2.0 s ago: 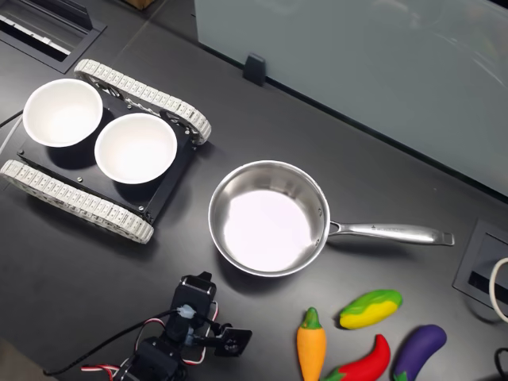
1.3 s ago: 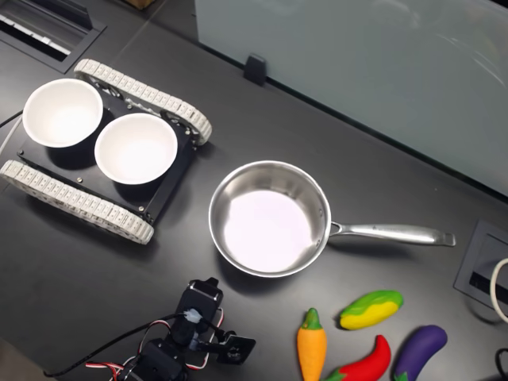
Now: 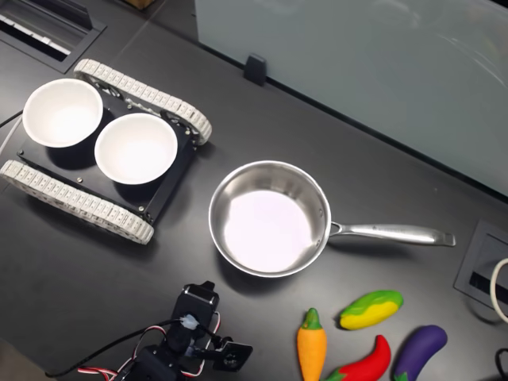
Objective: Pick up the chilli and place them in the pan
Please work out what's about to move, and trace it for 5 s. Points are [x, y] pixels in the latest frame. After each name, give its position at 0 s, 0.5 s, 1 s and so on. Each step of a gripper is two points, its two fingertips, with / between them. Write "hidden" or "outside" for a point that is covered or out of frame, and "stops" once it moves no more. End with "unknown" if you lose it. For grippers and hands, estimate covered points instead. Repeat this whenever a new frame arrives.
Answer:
black robot gripper: [210, 283]/[207, 288] [222, 284]/[219, 290] [233, 289]/[229, 294] [274, 297]/[268, 303] [321, 318]/[314, 325] [364, 340]/[355, 347] [385, 347]/[377, 357] [388, 350]/[380, 367] [377, 350]/[377, 374] [366, 349]/[373, 379] [361, 350]/[371, 379]

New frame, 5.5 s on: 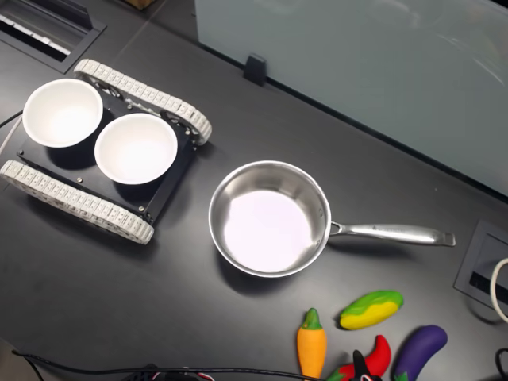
red toy chilli: [363, 367] [363, 367] [364, 369] [364, 370] [366, 372] [375, 368] [391, 365] [421, 364] [423, 334] [410, 307] [379, 273]
black robot gripper: [356, 351]/[370, 379] [355, 351]/[369, 379] [359, 360]/[368, 379] [363, 365]/[368, 379] [365, 367]/[369, 379] [373, 359]/[374, 379] [387, 354]/[384, 377] [414, 353]/[406, 373] [420, 322]/[407, 341] [410, 295]/[395, 315] [379, 262]/[365, 282]

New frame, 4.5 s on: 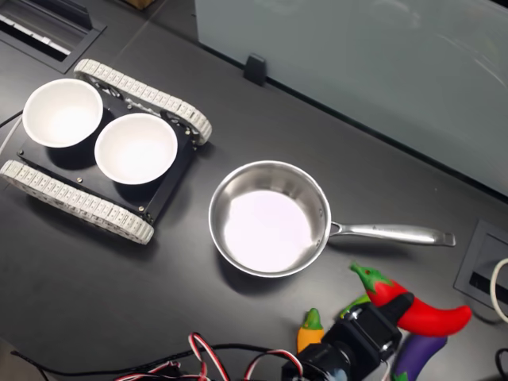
red toy chilli: [410, 307] [379, 273] [353, 244] [326, 215] [300, 208] [285, 208] [281, 206] stops
black robot gripper: [410, 295]/[395, 315] [379, 262]/[365, 282] [352, 233]/[339, 254] [326, 205]/[314, 226] [299, 198]/[289, 218] [281, 201]/[274, 218] [275, 196]/[265, 221] [270, 187]/[258, 223] [270, 184]/[254, 227] [267, 204]/[247, 244] [253, 229]/[232, 266]

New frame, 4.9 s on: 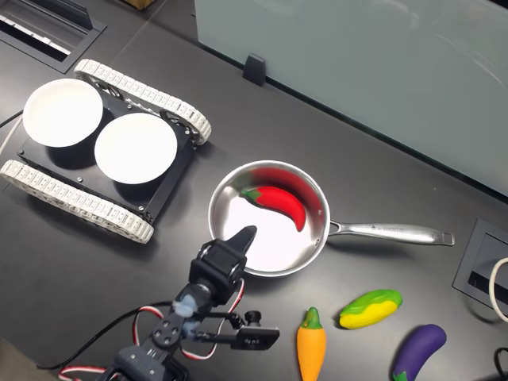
black robot gripper: [253, 227]/[233, 264] [250, 240]/[230, 274] [246, 253]/[227, 284] [243, 262]/[225, 291] [243, 259]/[225, 288] [242, 256]/[226, 286] [237, 261]/[223, 287] [228, 272]/[218, 291] [219, 283]/[212, 295] [217, 285]/[212, 293] [218, 284]/[214, 291]

